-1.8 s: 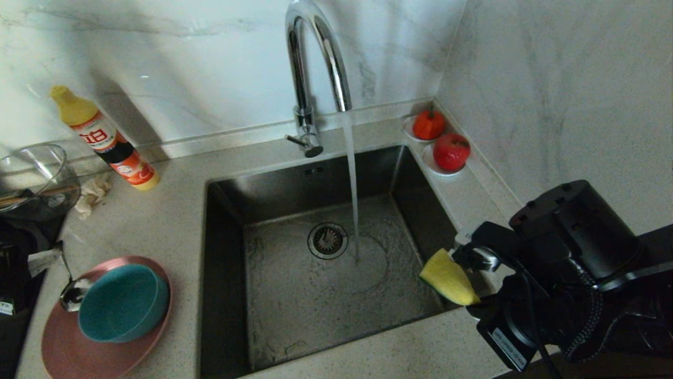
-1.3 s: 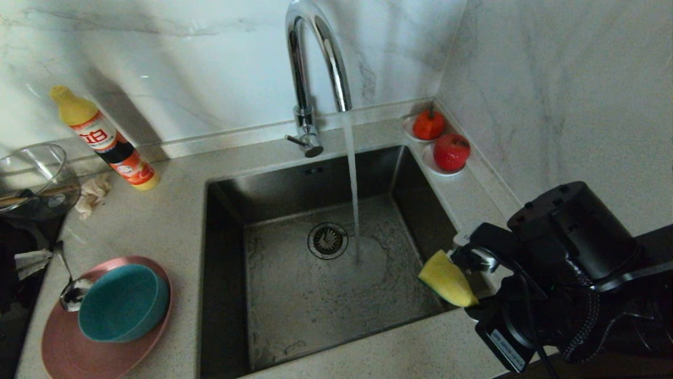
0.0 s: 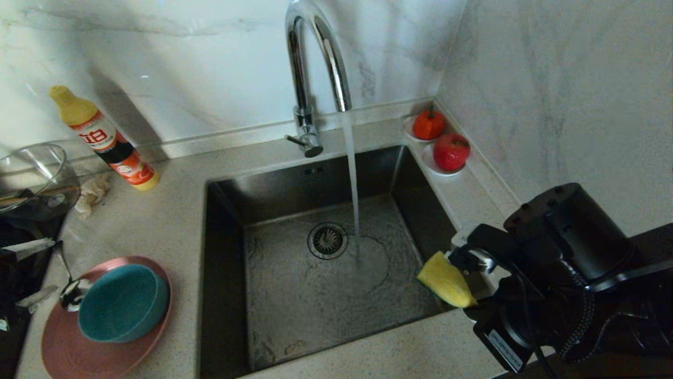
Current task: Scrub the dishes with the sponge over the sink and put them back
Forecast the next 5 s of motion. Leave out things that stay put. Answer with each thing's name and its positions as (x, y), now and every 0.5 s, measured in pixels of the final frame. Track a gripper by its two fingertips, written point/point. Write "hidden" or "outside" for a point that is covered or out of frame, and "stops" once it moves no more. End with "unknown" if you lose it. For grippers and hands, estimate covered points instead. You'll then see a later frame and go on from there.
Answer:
steel ladle: (73, 284) (73, 284) (73, 283) (76, 282) (79, 281) (80, 281) (82, 280) (83, 279) (84, 278) (83, 279) (84, 272)
robot's left gripper: (53, 291)/(48, 245) (62, 294)/(55, 248) (63, 292)/(55, 249) (68, 294)/(58, 253) (74, 295)/(64, 257) (80, 293)/(64, 257) (83, 292)/(68, 257) (87, 288)/(72, 254) (95, 282)/(80, 249) (93, 275)/(85, 257) (89, 266)/(89, 266)

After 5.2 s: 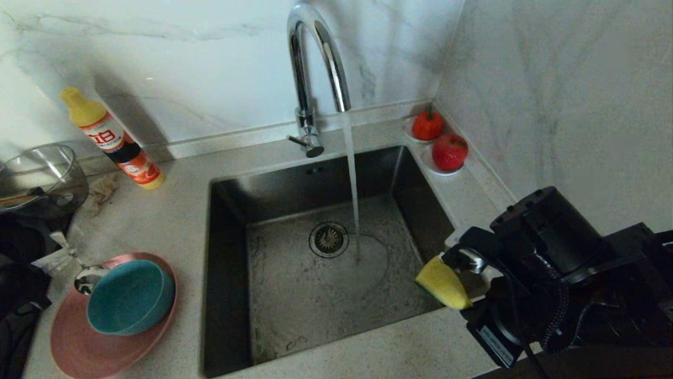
steel ladle: (84, 268) (70, 242) (57, 216) (44, 190) (22, 174) (9, 186) (3, 207) (2, 211) hidden hidden hidden
yellow and green sponge: (443, 283) (446, 281) (449, 279) (453, 277) (457, 276) (463, 275) (469, 274) (473, 276) stops
robot's left gripper: (88, 266)/(88, 265) (75, 236)/(74, 236) (52, 198)/(51, 198) (34, 160)/(34, 159) (17, 128)/(16, 127) outside outside outside outside outside outside
robot's right gripper: (466, 310)/(466, 309) (470, 309)/(471, 308) (472, 307)/(473, 306) (474, 305)/(475, 304) (480, 305)/(481, 304) (485, 304)/(486, 303) (491, 304)/(492, 303) (495, 304)/(495, 303) stops

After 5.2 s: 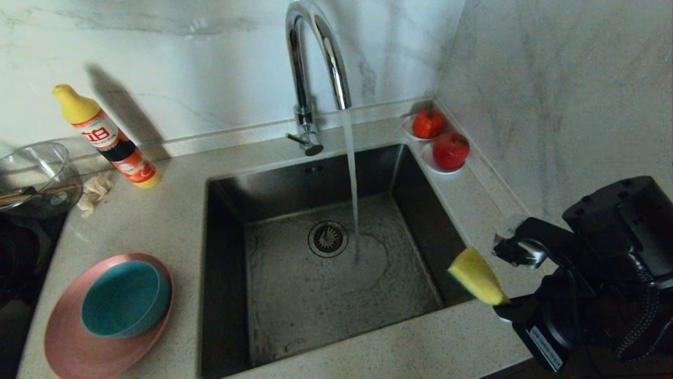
robot's left gripper: outside (31, 115)/(30, 113) (30, 116)/(29, 115) outside outside outside outside outside outside outside outside

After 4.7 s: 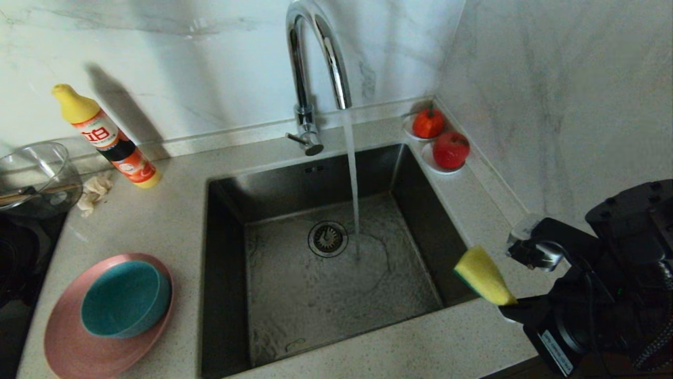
steel ladle: hidden (4, 26) (9, 51) (15, 71) (18, 83) (21, 86) hidden hidden hidden hidden (12, 153)
robot's left gripper: outside outside (31, 55)/(30, 54) (47, 58)/(46, 56) (62, 69)/(61, 67) (59, 64)/(58, 62) outside outside outside outside outside

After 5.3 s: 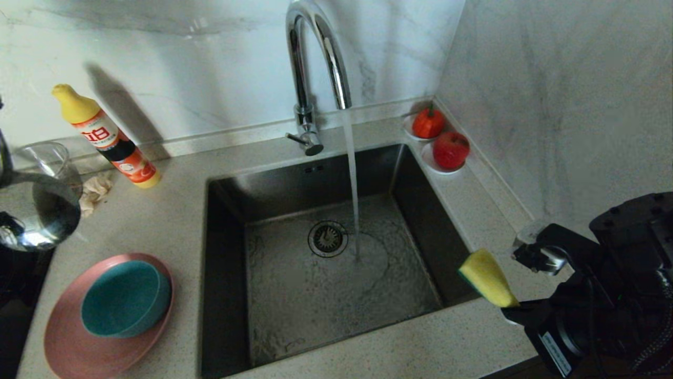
steel ladle: (27, 198) (55, 213) (58, 215) (32, 197) (19, 186) (15, 181) (14, 176) (14, 172) (15, 171) (21, 181) (27, 192)
robot's left gripper: (2, 104)/(0, 103) (21, 133)/(20, 133) (18, 141)/(18, 140) outside outside outside outside outside outside outside outside

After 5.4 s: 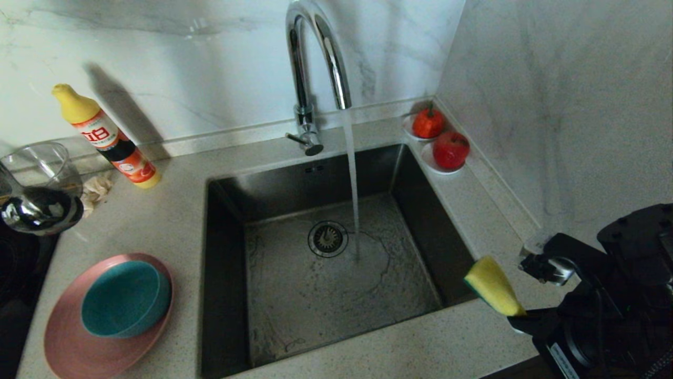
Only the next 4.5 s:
steel ladle: (32, 200) (43, 202) (55, 192) (61, 174) (67, 157) (71, 147) (69, 151) (58, 154) (20, 155) (32, 147)
robot's left gripper: outside outside (2, 139)/(2, 139) (4, 115)/(5, 116) (8, 103)/(8, 104) (24, 109)/(25, 109) (42, 135)/(43, 135) (27, 128)/(28, 128) outside (40, 150)/(42, 150)

